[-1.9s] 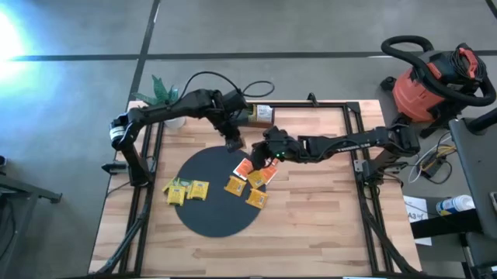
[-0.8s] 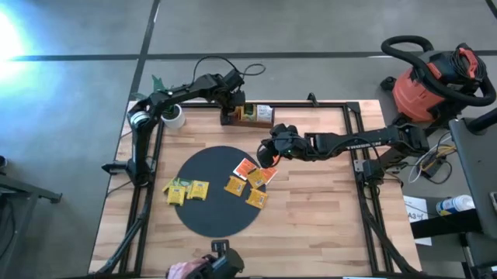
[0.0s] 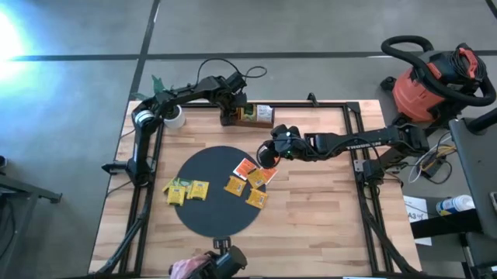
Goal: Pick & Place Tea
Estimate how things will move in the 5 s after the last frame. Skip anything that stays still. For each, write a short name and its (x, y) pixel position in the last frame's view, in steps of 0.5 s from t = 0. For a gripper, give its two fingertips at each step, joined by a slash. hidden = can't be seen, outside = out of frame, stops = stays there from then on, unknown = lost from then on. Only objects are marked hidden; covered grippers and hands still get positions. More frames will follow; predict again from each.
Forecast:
robot's left gripper: (233, 110)/(233, 110) (232, 105)/(232, 108) (232, 94)/(234, 98) (218, 139)/(220, 143) (203, 163)/(205, 165) (200, 167)/(203, 170) (205, 165)/(207, 168) (209, 161)/(211, 164) (214, 154)/(217, 156) (225, 151)/(228, 151) (257, 143)/(260, 144)
robot's right gripper: (265, 143)/(265, 143) (265, 143)/(265, 143) (265, 143)/(265, 143) (265, 155)/(266, 154) (270, 158)/(270, 158) (270, 158)/(270, 157) (271, 152)/(272, 152) (277, 152)/(277, 152) (279, 147)/(280, 147) (280, 152)/(280, 151) (286, 160)/(287, 160)

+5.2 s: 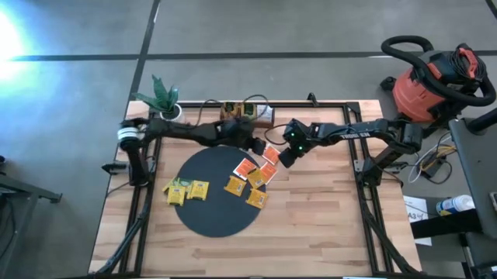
orange and white tea packet: (271, 154) (271, 154) (272, 153) (272, 153) (273, 154) (271, 153) (273, 153) (273, 154) (274, 152) (274, 148) (276, 141)
robot's left gripper: (263, 145)/(266, 147) (260, 155)/(263, 157) (262, 151)/(265, 153) (263, 154)/(266, 156) (261, 155)/(263, 157) (261, 155)/(263, 157) (260, 155)/(263, 157) (260, 155)/(262, 158) (263, 154)/(266, 156) (267, 150)/(269, 152) (264, 135)/(267, 137)
robot's right gripper: (284, 158)/(285, 158) (283, 155)/(284, 155) (286, 157)/(287, 157) (284, 155)/(284, 155) (284, 151)/(286, 151) (275, 157)/(280, 157) (278, 152)/(282, 152) (276, 156)/(280, 156) (274, 156)/(277, 156) (275, 155)/(276, 155) (278, 143)/(278, 143)

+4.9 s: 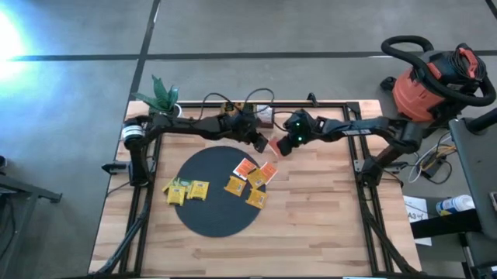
orange and white tea packet: (274, 146) (283, 128) (284, 125) (272, 135) (275, 133) (283, 142) (284, 141) (283, 137) stops
robot's left gripper: (265, 139)/(268, 141) (265, 129)/(267, 129) (269, 120)/(271, 120) (268, 118)/(270, 118) (269, 116)/(270, 118) (273, 113)/(273, 119) (274, 115)/(273, 120) (276, 114)/(275, 118) (280, 127)/(279, 130) (279, 131)/(278, 133) (278, 132)/(278, 132)
robot's right gripper: (277, 146)/(277, 146) (288, 128)/(288, 128) (289, 125)/(290, 125) (274, 134)/(274, 133) (276, 135)/(276, 135) (289, 144)/(289, 144) (287, 139)/(287, 138) stops

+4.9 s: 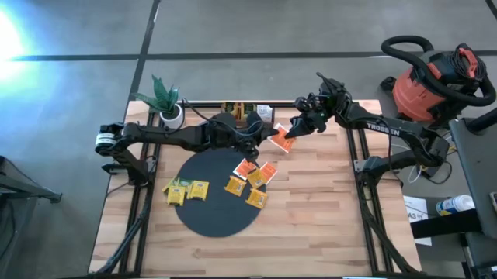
orange and white tea packet: (282, 138) (282, 136) (260, 119) (249, 111) (263, 129) (264, 133) (264, 133) (262, 133) (256, 152) (254, 162) (255, 164)
robot's left gripper: (278, 132)/(278, 132) (276, 130)/(276, 130) (249, 118)/(249, 118) (245, 116)/(245, 116) (257, 134)/(257, 134) (258, 138)/(258, 138) (259, 136)/(259, 136) (258, 135)/(258, 135) (256, 135)/(258, 136) (249, 151)/(250, 152) (252, 160)/(253, 162)
robot's right gripper: (285, 137)/(285, 137) (283, 133)/(281, 133) (278, 123)/(278, 121) (282, 114)/(284, 112) (271, 116)/(272, 115) (262, 119)/(263, 118) (260, 126)/(261, 125) (262, 128)/(263, 128) (263, 131)/(264, 130) (270, 140)/(271, 139) (275, 165)/(275, 164)

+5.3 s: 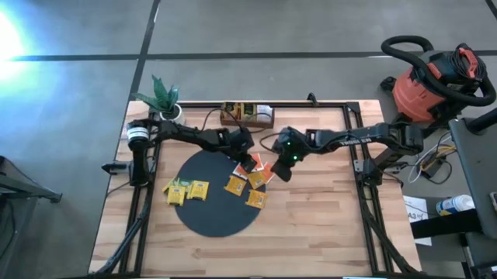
orange and white tea packet: (255, 163) (256, 161) (256, 160) (256, 162) (256, 163) (257, 164) (257, 164) (259, 158) (264, 140) (265, 116) (264, 115)
robot's left gripper: (252, 163)/(253, 164) (250, 155)/(251, 157) (248, 158)/(249, 159) (248, 161)/(249, 163) (250, 162)/(251, 163) (252, 163)/(253, 164) (252, 163)/(253, 164) (252, 163)/(253, 164) (252, 138)/(253, 139) (250, 138)/(251, 140) (249, 143)/(250, 144)
robot's right gripper: (271, 171)/(272, 170) (265, 172)/(266, 168) (261, 169)/(262, 164) (264, 169)/(263, 164) (266, 173)/(264, 166) (263, 172)/(261, 166) (263, 170)/(262, 168) (263, 169)/(263, 169) (269, 140)/(269, 140) (266, 113)/(266, 113) (265, 108)/(265, 108)

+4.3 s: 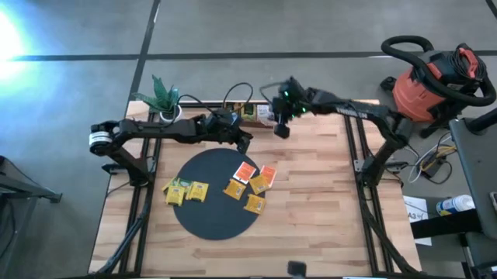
robot's left gripper: (251, 135)/(252, 136) (249, 142)/(250, 143) (248, 143)/(249, 145) (248, 143)/(249, 144) (247, 143)/(249, 144) (247, 143)/(249, 144) (245, 146)/(246, 147) (241, 152)/(243, 153) (236, 165)/(238, 166) (228, 173)/(229, 174) (227, 178)/(227, 180)
robot's right gripper: (269, 120)/(269, 120) (263, 109)/(263, 109) (264, 110)/(264, 110) (263, 109)/(263, 109) (265, 111)/(265, 111) (273, 118)/(273, 118) (279, 122)/(280, 120) (293, 154)/(294, 151) (284, 174)/(285, 172) (268, 180)/(270, 178) (247, 177)/(249, 176)

